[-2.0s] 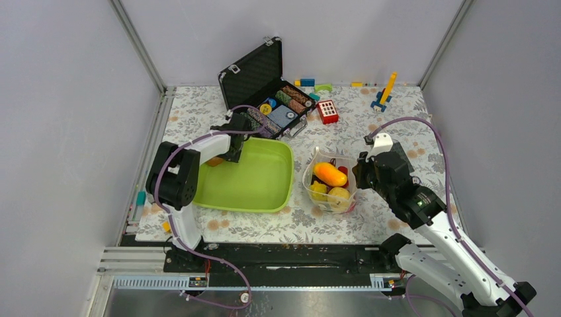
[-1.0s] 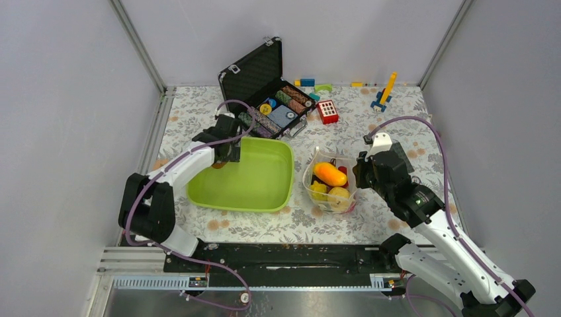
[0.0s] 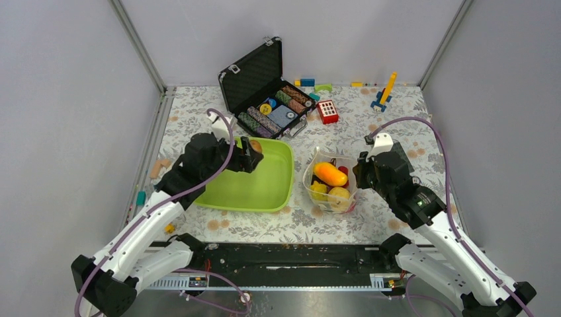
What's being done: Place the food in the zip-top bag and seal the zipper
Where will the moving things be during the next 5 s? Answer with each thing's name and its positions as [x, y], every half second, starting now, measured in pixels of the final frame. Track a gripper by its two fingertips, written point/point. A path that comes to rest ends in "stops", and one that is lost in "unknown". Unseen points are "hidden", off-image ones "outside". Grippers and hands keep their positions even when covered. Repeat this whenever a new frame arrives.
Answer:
brown potato: [252, 147] [290, 154] [327, 163] [334, 172] [326, 180] [326, 180] [325, 181] [323, 182] [323, 183] [327, 180] [332, 177]
round pale yellow fruit: [338, 197] [338, 197] [338, 197] [338, 197] [338, 197] [338, 197] [338, 197] [336, 198] [336, 197] [342, 189] [349, 180]
robot's left gripper: [244, 151]/[262, 155] [280, 165]/[293, 178] [316, 157]/[326, 172] [331, 167]/[340, 182] [327, 168]/[340, 187] [294, 155]/[314, 171] [256, 157]/[280, 169] [278, 148]/[293, 169] [299, 150]/[309, 171] [311, 155]/[316, 177] [316, 156]/[318, 168]
robot's right gripper: [354, 168]/[354, 168] [353, 169]/[353, 169] [352, 169]/[352, 169] [352, 169]/[352, 169] [352, 169]/[352, 169] [352, 169]/[352, 169] [351, 169]/[352, 169] [348, 171]/[348, 171] [345, 165]/[346, 165] [340, 154]/[340, 154] [332, 147]/[333, 146]

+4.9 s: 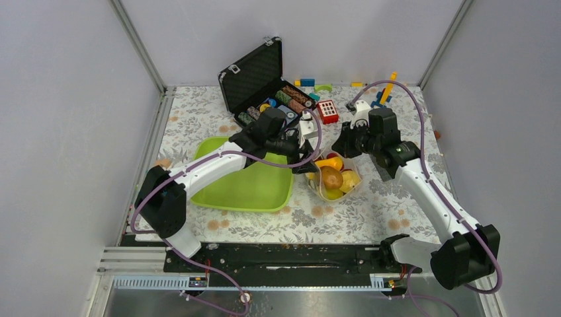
brown potato: [331, 178] [334, 172] [335, 169] [336, 172] [344, 178] [347, 185] [352, 187] [353, 191] [353, 190] [352, 187] [350, 186]
clear polka-dot zip-top bag: [334, 177] [332, 173] [331, 170] [333, 175] [337, 187] [340, 195] [345, 190] [346, 190] [345, 189] [343, 188] [341, 187]
orange mango: [327, 166] [323, 167] [314, 173] [315, 180] [322, 189] [326, 198] [333, 198] [334, 197] [334, 196] [333, 193] [330, 191]
round pale yellow fruit: [349, 180] [350, 177] [350, 173] [351, 173] [358, 177] [359, 183] [360, 180] stops
robot's left gripper: [315, 155]/[318, 169] [317, 158]/[318, 160] [311, 162]/[312, 163] [311, 168]/[312, 170] [311, 182]/[312, 184] [310, 194]/[311, 196] [305, 192]/[313, 212] [316, 189]/[324, 208] [326, 183]/[332, 194] [329, 187]/[329, 187] [320, 187]/[320, 187]
robot's right gripper: [332, 147]/[333, 147] [328, 147]/[340, 144] [353, 160]/[377, 161] [362, 165]/[371, 168] [381, 162]/[381, 162] [375, 171]/[375, 171] [375, 163]/[375, 163] [373, 164]/[373, 164] [373, 164]/[373, 164] [376, 165]/[376, 165] [366, 162]/[378, 163]

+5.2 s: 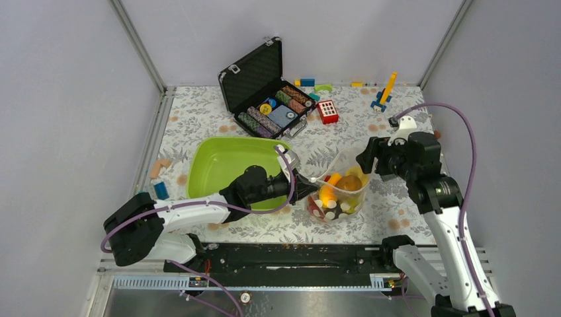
brown potato: [348, 186] [349, 185] [346, 188] [345, 187] [345, 187] [344, 188] [340, 189] [333, 192] [326, 194] [317, 195] [308, 194]
clear polka-dot zip-top bag: [339, 187] [335, 191] [334, 194] [334, 194] [334, 194] [332, 195] [329, 196] [326, 198] [320, 200] [310, 203] [301, 205]
orange mango: [329, 190] [324, 195] [323, 197] [323, 197] [323, 197] [320, 198] [316, 198] [312, 199] [305, 200] [297, 202] [288, 203]
round pale yellow fruit: [357, 177] [356, 180] [355, 182] [354, 181] [354, 181] [352, 182] [349, 183] [345, 184] [340, 187] [331, 191] [323, 192]
robot's left gripper: [319, 186]/[319, 187] [317, 187]/[317, 187] [317, 189]/[317, 189] [315, 189]/[315, 189] [315, 189]/[315, 189] [312, 190]/[312, 190] [306, 189]/[306, 189] [302, 189]/[302, 189] [293, 190]/[293, 190] [281, 193]/[281, 193] [271, 193]/[271, 193]
robot's right gripper: [357, 157]/[376, 155] [317, 183]/[324, 162] [310, 186]/[312, 167] [307, 184]/[307, 177] [307, 185]/[307, 182] [307, 184]/[307, 182] [309, 184]/[309, 182] [313, 183]/[313, 181] stops

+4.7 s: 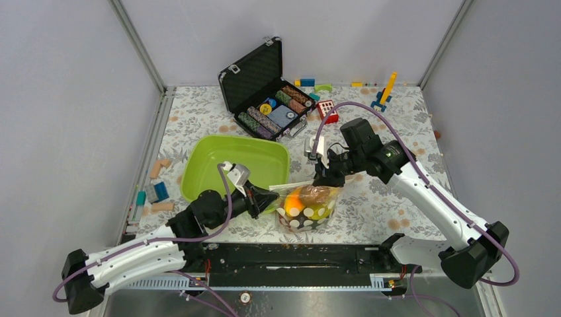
brown potato: [315, 195] [305, 194] [299, 191] [298, 189] [299, 187] [301, 186] [307, 182] [324, 170] [360, 150] [373, 155] [373, 155]
clear polka-dot zip-top bag: [307, 204] [299, 205] [293, 203] [294, 202] [295, 200] [297, 198] [302, 194] [317, 182] [345, 164] [354, 166] [354, 166]
orange mango: [295, 202] [285, 203] [279, 202] [279, 200] [280, 199] [283, 198] [289, 193] [301, 181] [324, 160] [333, 161] [333, 161]
round pale yellow fruit: [329, 192] [320, 192] [314, 188] [314, 185] [314, 183] [317, 181] [322, 178] [337, 172] [367, 168] [380, 176] [380, 176]
robot's left gripper: [278, 193]/[278, 193] [268, 192]/[268, 192] [260, 191]/[260, 191] [259, 191]/[259, 191] [260, 191]/[260, 191] [264, 189]/[264, 189] [266, 187]/[266, 187] [260, 166]/[282, 175] [232, 166]/[257, 165] [212, 176]/[238, 168] [205, 176]/[229, 164]
robot's right gripper: [314, 183]/[314, 181] [315, 182]/[315, 180] [325, 176]/[325, 174] [337, 171]/[337, 170] [339, 166]/[339, 165] [342, 164]/[343, 162] [345, 163]/[346, 162] [356, 157]/[358, 156] [392, 161]/[394, 161] [395, 166]/[414, 174] [390, 158]/[414, 171]

